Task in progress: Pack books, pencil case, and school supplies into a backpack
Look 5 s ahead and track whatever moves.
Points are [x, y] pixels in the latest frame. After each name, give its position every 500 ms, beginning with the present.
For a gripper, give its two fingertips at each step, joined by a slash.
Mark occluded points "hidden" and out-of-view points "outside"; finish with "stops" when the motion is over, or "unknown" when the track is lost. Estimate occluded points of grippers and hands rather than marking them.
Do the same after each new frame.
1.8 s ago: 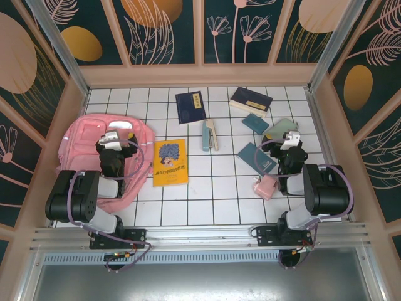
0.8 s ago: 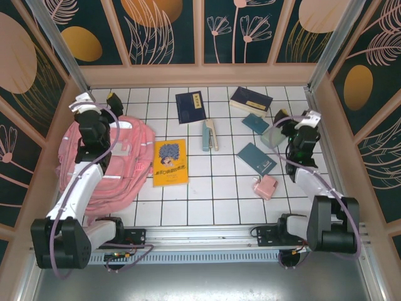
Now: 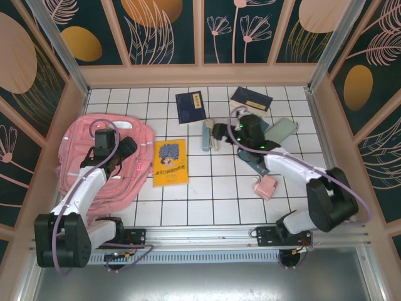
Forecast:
pink backpack: [105, 163] [110, 161] [115, 158] [121, 156] [132, 153] [138, 151] [137, 145] [136, 135] stops
yellow illustrated book: [170, 162] [184, 159] [197, 155] [209, 152] [216, 151] [221, 150] stops
blue and cream stapler: [210, 135] [217, 133] [223, 131] [230, 129] [237, 127] [241, 126] stops
robot's left gripper: [120, 151]/[132, 142] [130, 149]/[141, 143] [145, 135]/[154, 131] [170, 131]/[177, 131] [172, 134]/[184, 132] [154, 172]/[162, 168] [147, 178]/[154, 174] [136, 166]/[145, 162] [152, 170]/[160, 167] [162, 171]/[167, 170] [164, 170]/[169, 168]
robot's right gripper: [216, 128]/[234, 130] [175, 150]/[183, 148] [180, 153]/[185, 151] [220, 142]/[225, 143] [214, 139]/[222, 139] [184, 135]/[196, 134] [183, 138]/[189, 137] [184, 139]/[189, 140] [183, 143]/[193, 147] [176, 147]/[183, 152] [175, 148]/[182, 152]

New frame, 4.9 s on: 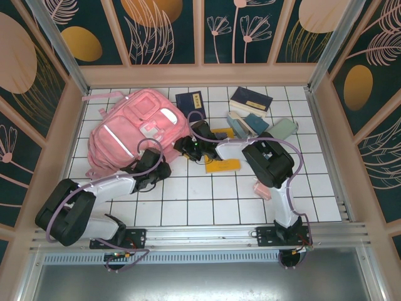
pink backpack: [138, 134] [138, 133] [138, 133] [138, 133] [138, 133] [138, 133] [141, 132] [145, 131] [150, 132] [155, 136] [158, 134]
robot's left gripper: [163, 170]/[169, 168] [165, 171]/[172, 168] [167, 169]/[172, 167] [165, 170]/[168, 169] [164, 170]/[169, 169] [165, 170]/[167, 170] [164, 171]/[164, 171] [152, 172]/[152, 172] [168, 167]/[168, 167] [176, 169]/[177, 169] [157, 170]/[157, 170]
robot's right gripper: [175, 148]/[182, 152] [175, 148]/[182, 152] [174, 147]/[182, 152] [174, 147]/[182, 152] [173, 147]/[182, 152] [173, 147]/[181, 152] [176, 149]/[176, 149] [184, 136]/[185, 136] [193, 121]/[203, 126] [180, 149]/[189, 154] [188, 143]/[189, 144]

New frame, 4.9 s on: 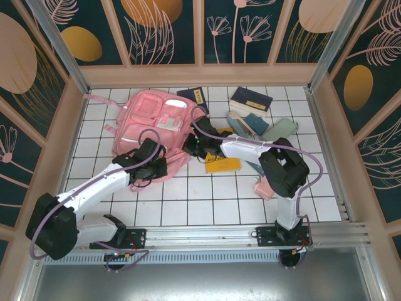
pink backpack: [155, 136] [169, 126] [164, 130] [165, 135] [165, 135] [165, 135] [165, 135] [165, 135] [165, 133] [166, 131] [156, 129]
navy book with yellow label: [193, 103] [192, 96] [196, 96] stops
robot's left gripper: [163, 169]/[163, 169] [146, 160]/[146, 160] [180, 164]/[180, 164] [195, 166]/[195, 166] [195, 168]/[195, 168] [195, 168]/[195, 168] [195, 168]/[195, 168] [188, 170]/[188, 170] [150, 170]/[150, 170] [134, 158]/[134, 158] [126, 153]/[126, 153]
robot's right gripper: [185, 147]/[185, 148] [203, 126]/[203, 126] [201, 112]/[211, 116] [201, 131]/[214, 136] [193, 147]/[206, 153] [198, 150]/[211, 156] [203, 154]/[216, 161] [205, 159]/[205, 159] [209, 154]/[209, 154] [210, 153]/[210, 153] [204, 149]/[205, 149]

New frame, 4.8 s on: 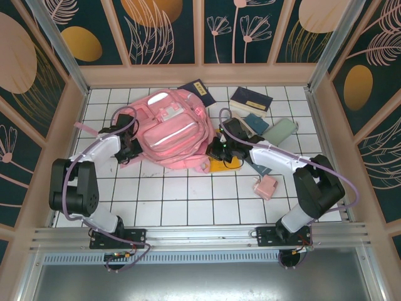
pink backpack: [165, 129] [143, 130] [138, 136] stops
yellow illustrated book: [221, 150] [221, 150] [221, 150] [221, 150] [221, 150] [220, 150] [219, 150] [219, 150] [218, 148] [216, 143] [218, 132]
robot's left gripper: [132, 154]/[132, 154] [117, 159]/[117, 159] [117, 165]/[127, 156] [163, 148]/[173, 142] [196, 152]/[206, 148] [204, 155]/[214, 152] [203, 157]/[212, 154] [203, 157]/[212, 154] [203, 157]/[212, 154] [210, 153]/[212, 152] [212, 141]/[213, 140]
robot's right gripper: [208, 152]/[208, 152] [193, 141]/[194, 141] [189, 139]/[198, 140] [222, 135]/[233, 138] [230, 147]/[241, 150] [228, 147]/[239, 150] [226, 147]/[237, 149] [228, 156]/[240, 159] [227, 160]/[236, 162] [222, 158]/[230, 161] [228, 138]/[236, 145]

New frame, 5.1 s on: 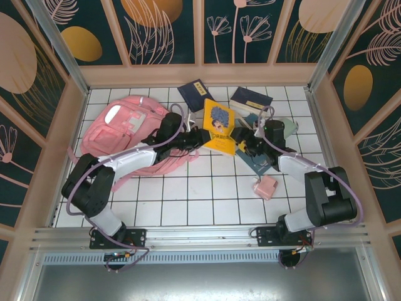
pink backpack: [136, 136] [136, 136] [136, 136] [136, 136] [136, 136] [136, 136] [143, 135] [150, 130] [153, 130] [156, 129] [157, 129]
yellow illustrated book: [219, 127] [224, 120] [225, 123] [228, 133] [225, 138] [222, 139] [220, 138] [205, 130] hidden hidden hidden
robot's left gripper: [213, 138]/[214, 137] [218, 131]/[219, 130] [214, 135]/[217, 132] [178, 131]/[188, 128] [160, 140]/[172, 140] [162, 147]/[168, 148] [168, 133]/[168, 133] [164, 115]/[164, 115] [164, 111]/[164, 111] [164, 110]/[164, 110] [161, 109]/[161, 109]
robot's right gripper: [229, 134]/[237, 142] [229, 121]/[231, 130] [232, 124]/[232, 126] [234, 134]/[235, 135] [230, 138]/[231, 140] [228, 139]/[229, 140] [225, 138]/[226, 139] [211, 130]/[212, 131] [176, 125]/[177, 127] [149, 126]/[150, 128] [141, 127]/[149, 133]

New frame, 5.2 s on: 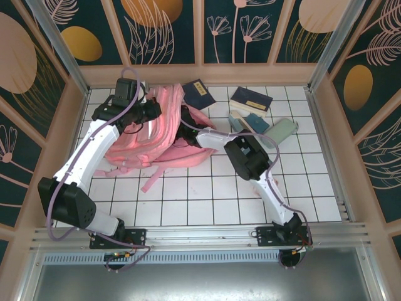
pink backpack: [157, 129] [151, 130] [147, 133] [143, 134] [142, 135] [142, 136] [141, 136] [140, 136] [139, 136] stops
navy book with yellow label: [197, 96] [197, 96] [197, 96] [197, 96] [196, 96] [196, 98] [198, 104] [205, 125] [209, 138] [211, 145] [212, 152]
robot's left gripper: [159, 109]/[159, 108] [153, 112]/[154, 112] [152, 119]/[152, 119] [152, 123]/[152, 123] [153, 125]/[153, 125] [154, 128]/[154, 128] [153, 128]/[154, 128] [154, 129]/[154, 129] [155, 133]/[155, 133] [155, 133]/[161, 131] [189, 144]/[195, 141]
robot's right gripper: [146, 128]/[156, 135] [177, 130]/[187, 135] [219, 116]/[229, 122] [219, 107]/[219, 107] [204, 101]/[204, 101] [198, 94]/[198, 94] [202, 102]/[203, 102] [213, 123]/[213, 124] [211, 146]/[211, 147] [216, 146]/[220, 148] [225, 143]/[235, 146]

